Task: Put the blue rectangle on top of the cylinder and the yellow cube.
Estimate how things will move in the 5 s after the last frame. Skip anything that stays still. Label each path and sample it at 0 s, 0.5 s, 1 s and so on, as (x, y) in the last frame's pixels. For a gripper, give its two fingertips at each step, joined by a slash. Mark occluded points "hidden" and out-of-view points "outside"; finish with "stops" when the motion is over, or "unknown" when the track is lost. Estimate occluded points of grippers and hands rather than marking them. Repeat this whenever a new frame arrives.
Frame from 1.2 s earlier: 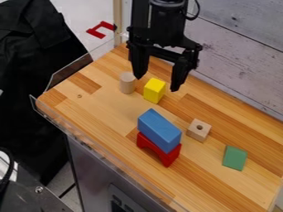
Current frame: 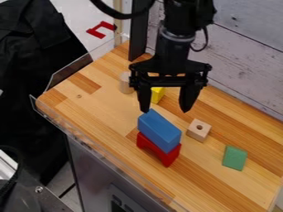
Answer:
blue rectangular block: (159, 131) (159, 131) (159, 131) (159, 131) (162, 125) (167, 111) (173, 96) (172, 82) (161, 77) (151, 71) (144, 69)
black robot gripper: (145, 112)/(185, 112) (146, 121)/(182, 114) (147, 130)/(179, 117) (150, 138)/(180, 123) (156, 137)/(181, 122) (163, 123)/(183, 109) (170, 110)/(185, 96) (171, 95)/(184, 82) (161, 88)/(172, 76) (151, 82)/(160, 69) (145, 79)/(153, 66)

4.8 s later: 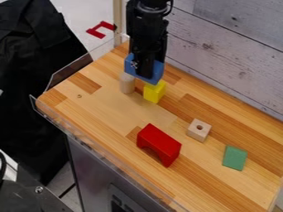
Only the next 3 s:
black robot gripper: (145, 78)/(153, 65) (145, 80)/(153, 67) (144, 82)/(153, 68) (142, 80)/(156, 65) (150, 70)/(173, 56) (166, 61)/(203, 54) (157, 78)/(207, 80)

